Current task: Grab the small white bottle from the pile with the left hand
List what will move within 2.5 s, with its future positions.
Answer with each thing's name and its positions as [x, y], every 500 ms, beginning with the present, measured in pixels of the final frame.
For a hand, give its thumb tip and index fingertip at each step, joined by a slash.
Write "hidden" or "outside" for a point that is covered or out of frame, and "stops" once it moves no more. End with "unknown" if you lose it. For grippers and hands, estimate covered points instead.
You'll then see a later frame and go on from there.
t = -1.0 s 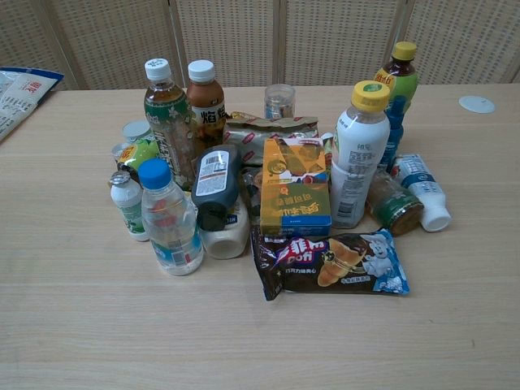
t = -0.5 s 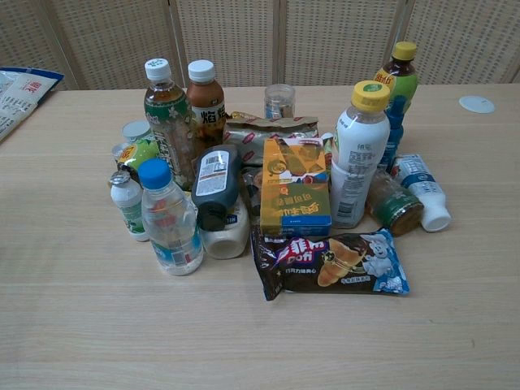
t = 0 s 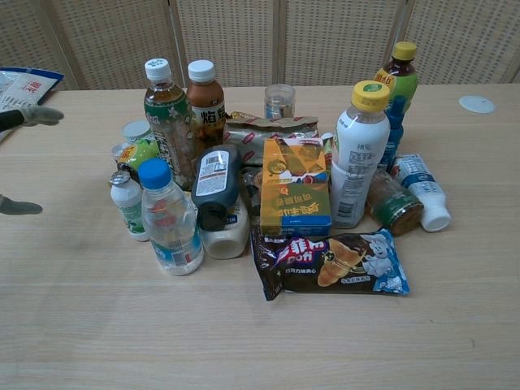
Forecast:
small white bottle with green label: [130, 206] [130, 206] [130, 206] [125, 203] [106, 163] [75, 72]
left robot hand: [41, 209]/[63, 115] [104, 210]/[123, 123] [125, 222]/[145, 138] [128, 216]/[127, 171] [109, 176]/[101, 138] [69, 79]/[61, 47]

